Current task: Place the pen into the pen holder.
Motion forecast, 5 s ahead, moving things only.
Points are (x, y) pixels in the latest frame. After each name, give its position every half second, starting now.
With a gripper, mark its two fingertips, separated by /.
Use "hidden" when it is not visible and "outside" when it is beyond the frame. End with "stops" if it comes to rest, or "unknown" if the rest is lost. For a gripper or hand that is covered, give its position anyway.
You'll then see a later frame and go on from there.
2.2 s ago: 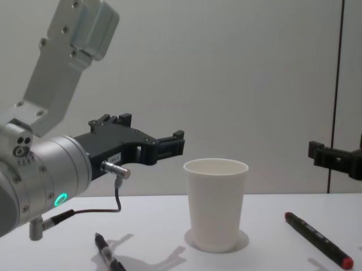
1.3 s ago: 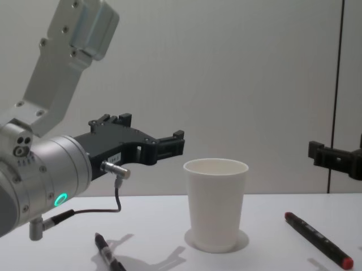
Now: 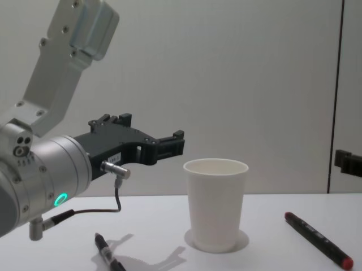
right gripper: (338, 158)/(361, 149) (339, 164)/(361, 157) (339, 172)/(361, 168) (324, 188)/(361, 185) (311, 203)/(359, 201) (297, 215)/(346, 213) (288, 223)/(336, 220) (283, 229)/(330, 225) (278, 234)/(324, 230) (279, 235)/(321, 231) (281, 235)/(318, 231)

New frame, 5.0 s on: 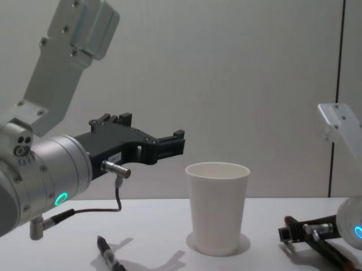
black marker with red ends: (320, 244) (322, 244) (321, 242) (317, 229) (312, 201) (303, 152) (289, 116) (265, 100) (243, 89) (229, 97) (214, 105)
black ballpoint pen with silver tip: (114, 263) (116, 261) (116, 260) (111, 258) (108, 257) (110, 259) stops
right gripper: (281, 235)/(318, 231) (290, 232)/(316, 229) (299, 230)/(313, 228) (295, 217)/(310, 215) (290, 190)/(305, 187) (283, 140)/(297, 137) (270, 103)/(284, 100) (247, 86)/(261, 82) (226, 74)/(239, 69) (212, 82)/(225, 78) (198, 90)/(211, 86)

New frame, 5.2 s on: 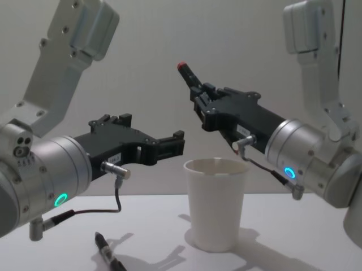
black marker with red ends: (209, 108) (212, 158) (214, 189) stops
right gripper: (192, 94)/(206, 90) (181, 101)/(205, 93) (180, 100)/(212, 91) (193, 89)/(231, 80) (206, 77)/(249, 70) (235, 72)/(282, 64) (263, 80)/(313, 71) (286, 100)/(337, 91) (303, 132)/(355, 123) (310, 147)/(361, 139) (311, 149)/(361, 141)

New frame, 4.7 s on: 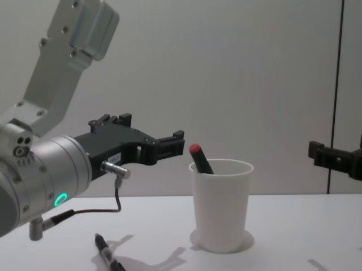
left gripper: (128, 120)/(180, 137) (126, 121)/(179, 138) (110, 127)/(165, 145) (96, 141)/(152, 158) (95, 162)/(153, 178) (100, 187)/(158, 201) (96, 216)/(155, 226) (95, 235)/(153, 242) (98, 243)/(154, 251) (99, 249)/(151, 256) (101, 254)/(146, 261)

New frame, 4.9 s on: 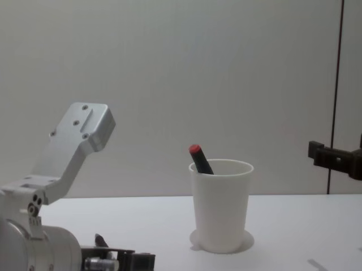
black ballpoint pen with silver tip: (111, 260) (111, 260) (113, 259) (115, 259) (113, 251) (105, 223) (90, 176) (83, 129) (97, 98) (139, 91) (180, 83)
left gripper: (100, 254)/(147, 261) (103, 256)/(142, 262) (108, 257)/(135, 261) (112, 258)/(127, 261) (113, 250)/(123, 252) (103, 222)/(114, 224) (84, 174)/(96, 176) (75, 128)/(88, 130) (88, 98)/(100, 100) (128, 91)/(141, 93) (169, 84)/(181, 87)

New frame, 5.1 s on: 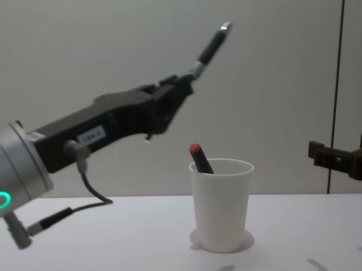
black ballpoint pen with silver tip: (188, 81) (242, 101) (283, 119) (292, 123) (296, 124) stops
left gripper: (177, 83)/(189, 85) (229, 103)/(242, 106) (269, 122)/(282, 125) (278, 126)/(291, 129) (281, 127)/(294, 130) stops
right gripper: (311, 149)/(361, 141) (311, 149)/(361, 141) (311, 149)/(361, 141) (312, 149)/(361, 141) (325, 148)/(361, 144) (344, 143)/(361, 147) (355, 122)/(361, 144) (352, 94)/(360, 134) (333, 82)/(349, 129) (305, 84)/(330, 130) (287, 78)/(314, 122)

